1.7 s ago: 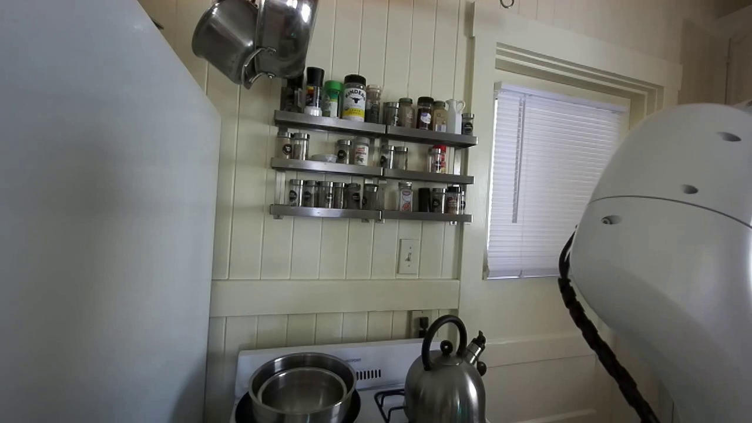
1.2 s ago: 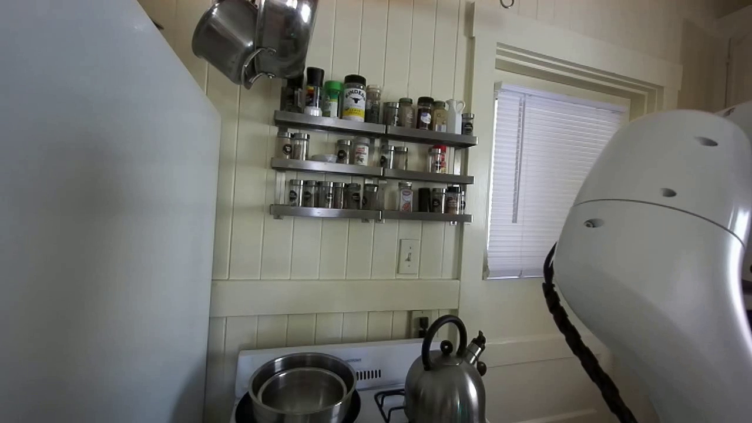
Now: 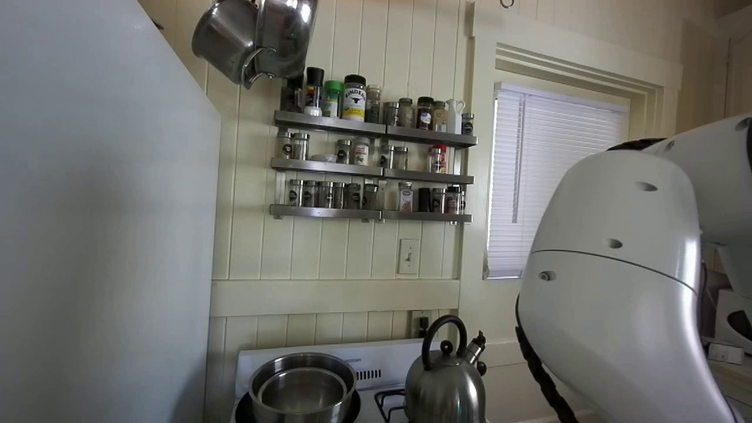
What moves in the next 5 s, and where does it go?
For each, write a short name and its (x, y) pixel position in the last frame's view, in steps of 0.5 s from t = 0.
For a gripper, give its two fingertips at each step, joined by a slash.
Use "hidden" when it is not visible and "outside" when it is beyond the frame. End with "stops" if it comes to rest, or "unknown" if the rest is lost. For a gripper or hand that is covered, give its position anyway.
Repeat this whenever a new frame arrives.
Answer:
spice bottle with red cap: hidden hidden hidden hidden hidden hidden hidden hidden (485, 418) (489, 400) (497, 304)
gripper: outside outside outside outside outside outside outside outside outside (499, 409)/(468, 414) (503, 308)/(475, 309)

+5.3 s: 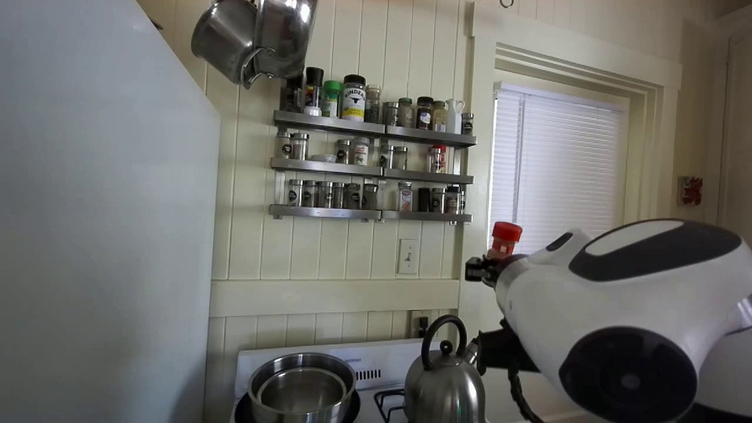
spice bottle with red cap: (501, 253) (513, 222) (502, 185) (504, 157) (498, 153) (496, 148) (483, 134) (481, 143) (483, 151) stops
gripper: (509, 261)/(483, 259) (523, 224)/(499, 219) (507, 194)/(485, 190) (505, 158)/(486, 156) (503, 158)/(485, 156) (505, 155)/(488, 154) (486, 136)/(469, 135) (487, 147)/(470, 146) (489, 155)/(473, 154) (493, 161)/(477, 160) (483, 153)/(468, 152)

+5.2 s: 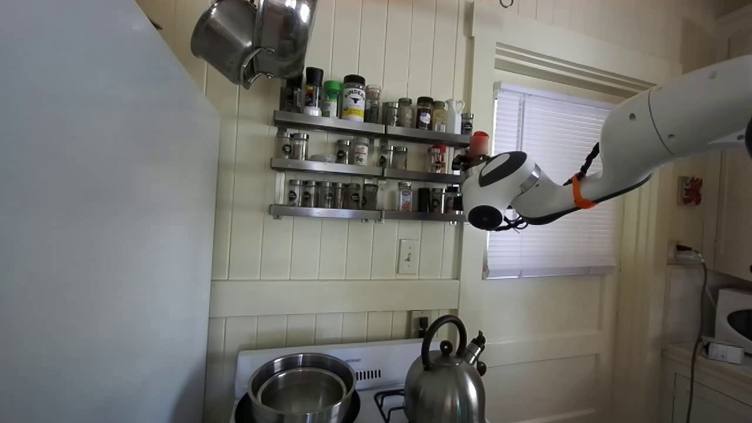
spice bottle with red cap: (476, 152) (467, 156) (464, 162) (465, 163) (466, 163) (464, 162) (461, 161) (453, 161) (447, 161) stops
gripper: (481, 153)/(466, 153) (471, 159)/(457, 158) (467, 164)/(453, 164) (470, 166)/(456, 164) (471, 168)/(457, 166) (468, 167)/(455, 165) (469, 168)/(456, 166) (459, 167)/(446, 167) (457, 172)/(436, 173) (454, 169)/(431, 171) (471, 165)/(446, 166)

